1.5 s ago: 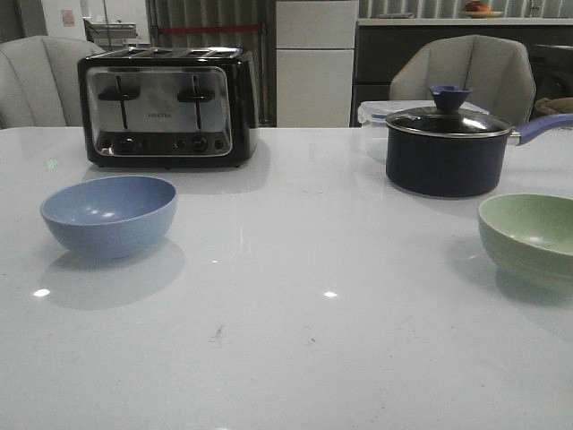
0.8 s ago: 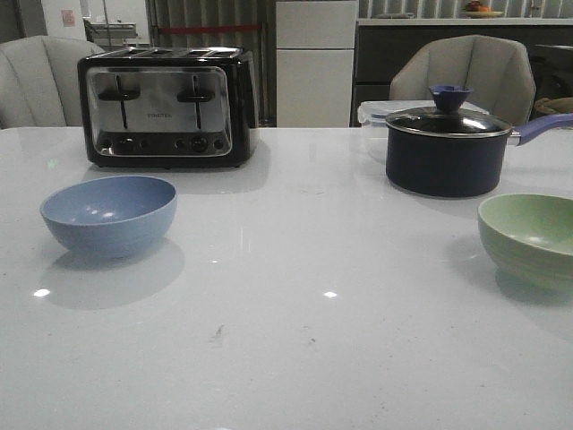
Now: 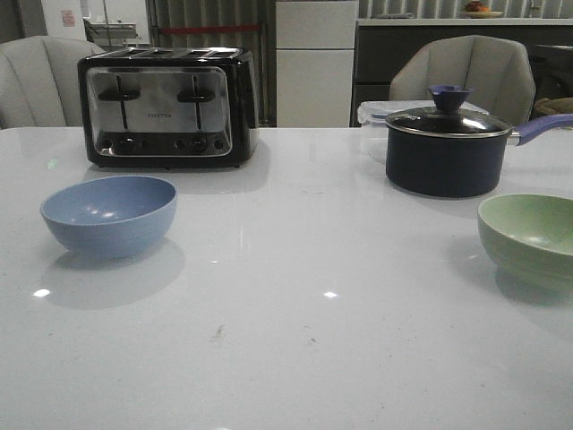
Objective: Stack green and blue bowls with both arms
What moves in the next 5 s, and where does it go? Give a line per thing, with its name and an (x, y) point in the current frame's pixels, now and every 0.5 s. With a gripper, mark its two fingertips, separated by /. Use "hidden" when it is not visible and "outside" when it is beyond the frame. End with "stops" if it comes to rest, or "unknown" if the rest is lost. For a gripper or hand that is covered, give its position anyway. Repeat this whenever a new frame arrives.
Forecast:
green bowl: (548, 242) (548, 242) (548, 242) (548, 242) (548, 242) (548, 242) (493, 233) (362, 235) (285, 285) stops
robot's right gripper: outside outside outside outside outside outside outside (373, 233)/(390, 231) (330, 272)/(354, 266) (330, 172)/(369, 167) (497, 108)/(537, 96)

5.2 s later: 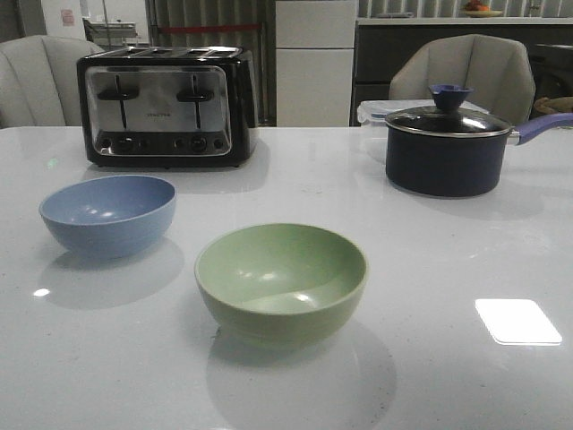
blue bowl: (108, 217) (108, 217) (108, 217) (108, 217) (105, 214) (110, 127) (213, 133) (269, 202) (278, 244) (278, 254) (278, 254)
robot's left gripper: outside outside outside/(48, 184) (38, 213)/(87, 216) (54, 225)/(68, 226) (45, 134)/(58, 134) (168, 125)/(179, 124) (225, 203)/(236, 204) (232, 236)/(243, 238) (222, 210)/(255, 213) (99, 1)/(132, 0)

